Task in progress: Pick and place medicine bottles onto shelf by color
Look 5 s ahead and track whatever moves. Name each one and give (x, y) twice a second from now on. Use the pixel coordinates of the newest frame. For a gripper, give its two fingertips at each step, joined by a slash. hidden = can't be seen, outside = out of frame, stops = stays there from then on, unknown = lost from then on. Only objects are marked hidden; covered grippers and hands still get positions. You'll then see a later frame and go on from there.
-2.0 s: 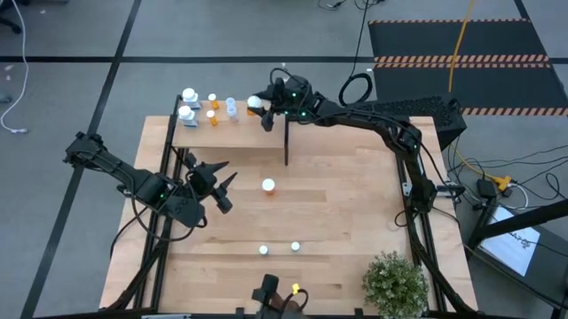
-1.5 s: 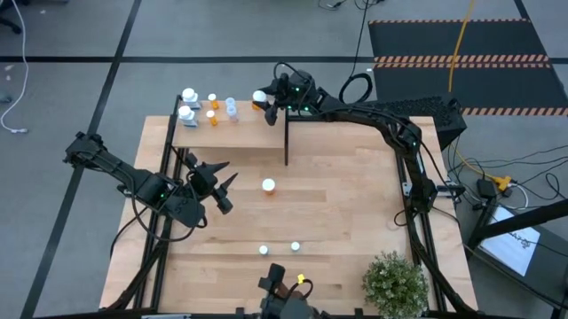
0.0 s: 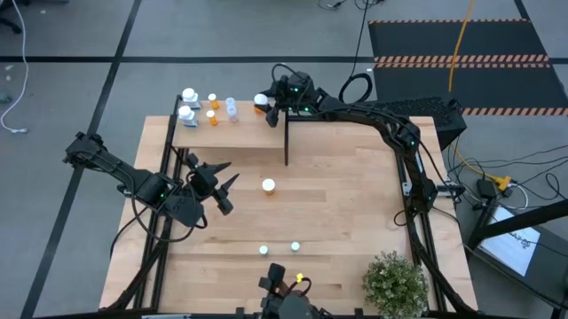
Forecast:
robot's left gripper: (232, 164)/(240, 174) (232, 164)/(240, 174) (232, 164)/(240, 174) (233, 165)/(240, 175) (233, 165)/(240, 175) (233, 165)/(241, 175) (234, 165)/(242, 175) (234, 160)/(242, 170) (236, 156)/(245, 166) (246, 152)/(254, 161) (245, 140)/(254, 147)
robot's right gripper: (255, 105)/(259, 94) (254, 107)/(260, 95) (257, 103)/(262, 90) (267, 109)/(270, 99) (270, 104)/(272, 99) (268, 104)/(268, 104) (264, 108)/(264, 108) (261, 111)/(261, 111) (276, 125)/(276, 125) (300, 142)/(300, 142) (313, 140)/(313, 140)

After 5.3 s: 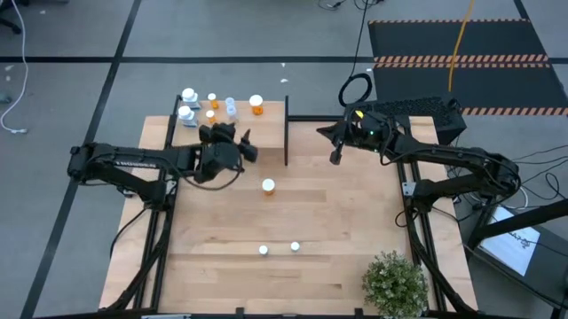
robot's left gripper: (237, 125)/(251, 131) (224, 109)/(241, 112) (228, 111)/(243, 114) (227, 110)/(242, 113) (228, 113)/(244, 116) (228, 115)/(241, 118) (232, 120)/(242, 123) (230, 122)/(240, 125) (231, 124)/(243, 126) (231, 117)/(246, 119) (230, 117)/(243, 118)

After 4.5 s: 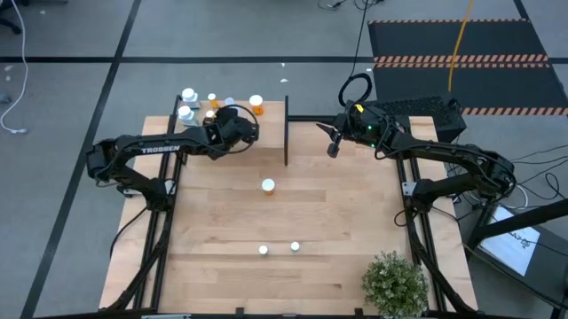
robot's left gripper: (231, 117)/(246, 119) (230, 117)/(243, 118) (232, 116)/(240, 117) stops

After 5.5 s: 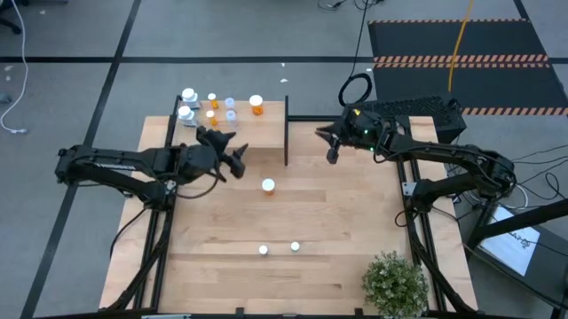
large orange bottle with white cap: (268, 187) (268, 187) (268, 187) (268, 187) (268, 187) (269, 187) (269, 187) (270, 187) (271, 189) (275, 187) (279, 181)
robot's left gripper: (236, 132)/(248, 142) (266, 167)/(272, 183) (266, 187)/(273, 200) (264, 186)/(272, 198) (262, 177)/(274, 191) (262, 179)/(273, 190) (266, 179)/(274, 188) (267, 180)/(275, 189) (268, 182)/(276, 190) (273, 181)/(280, 190) (275, 174)/(283, 184)
robot's right gripper: (315, 130)/(316, 128) (313, 171)/(314, 168) (316, 176)/(316, 173) (318, 183)/(319, 180) stops

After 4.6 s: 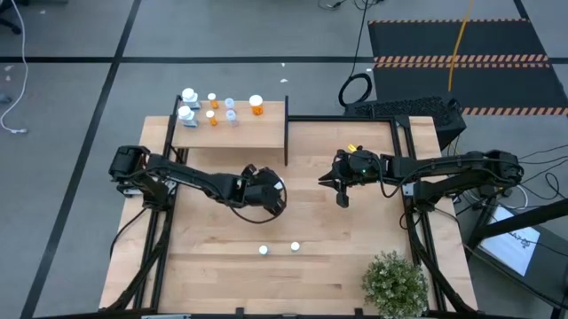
large orange bottle with white cap: (276, 186) (279, 177) (277, 151) hidden hidden hidden hidden hidden hidden hidden (253, 122)
robot's left gripper: (274, 180)/(282, 189) (275, 171)/(283, 181) (274, 146)/(283, 156) (253, 119)/(264, 125) (246, 117)/(258, 121) (247, 117)/(259, 121) (247, 118)/(258, 122) (246, 118)/(259, 122) (246, 113)/(261, 118) (255, 125)/(269, 135) (265, 176)/(275, 192)
robot's right gripper: (318, 182)/(318, 180) (318, 182)/(318, 180) (317, 182)/(317, 179) (318, 182)/(318, 180) (318, 182)/(318, 180) (318, 183)/(318, 180) (318, 183)/(318, 180) (318, 183)/(318, 180) (318, 183)/(318, 180) (319, 184)/(320, 181) (315, 194)/(315, 191)

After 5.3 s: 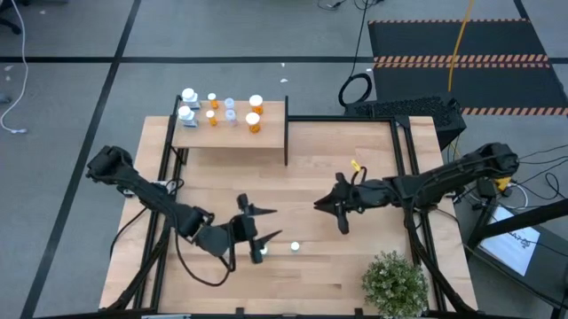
small white bottle: (295, 247) (295, 247) (295, 247) (295, 247) (295, 247) (295, 247) (295, 247) (295, 247) (295, 245) (294, 207) (292, 175)
robot's left gripper: (277, 210)/(282, 229) (284, 214)/(286, 233) (280, 221)/(281, 239) (271, 228)/(272, 241) (267, 228)/(268, 239) (267, 229)/(268, 240) (268, 230)/(269, 240) (268, 230)/(269, 240) (268, 230)/(269, 240) (266, 224)/(267, 234) (269, 213)/(270, 223)
robot's right gripper: (314, 206)/(314, 204) (308, 224)/(308, 221) (302, 240)/(302, 232) (307, 261)/(307, 249) (295, 255)/(296, 242) (292, 254)/(292, 240) (291, 254)/(290, 240) (292, 252)/(291, 241) (293, 249)/(292, 242) (292, 223)/(292, 216) (289, 162)/(290, 154)

